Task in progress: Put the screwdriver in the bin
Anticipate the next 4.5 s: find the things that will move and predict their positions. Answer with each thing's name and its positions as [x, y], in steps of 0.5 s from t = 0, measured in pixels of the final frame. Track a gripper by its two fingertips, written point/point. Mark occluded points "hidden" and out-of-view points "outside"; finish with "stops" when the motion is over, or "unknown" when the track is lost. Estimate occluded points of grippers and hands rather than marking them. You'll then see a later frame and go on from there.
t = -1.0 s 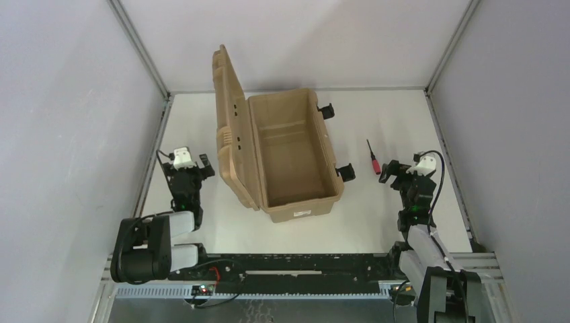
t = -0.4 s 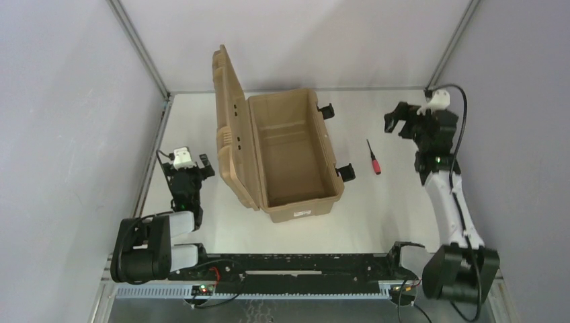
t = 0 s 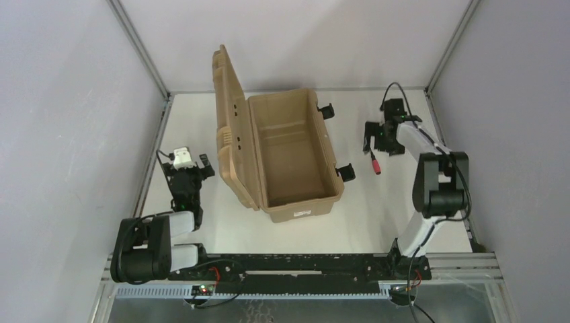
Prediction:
red-handled screwdriver: [373, 158] [371, 157] [379, 135] [328, 102] [300, 143] [293, 157] stops
right gripper: [366, 152]/[391, 154] [367, 163]/[378, 163] [375, 143]/[383, 143] [324, 116]/[335, 116] [297, 154]/[306, 153] [290, 165]/[298, 164] [282, 164]/[299, 161] [288, 134]/[311, 131] [347, 131]/[368, 134] [348, 152]/[367, 154]

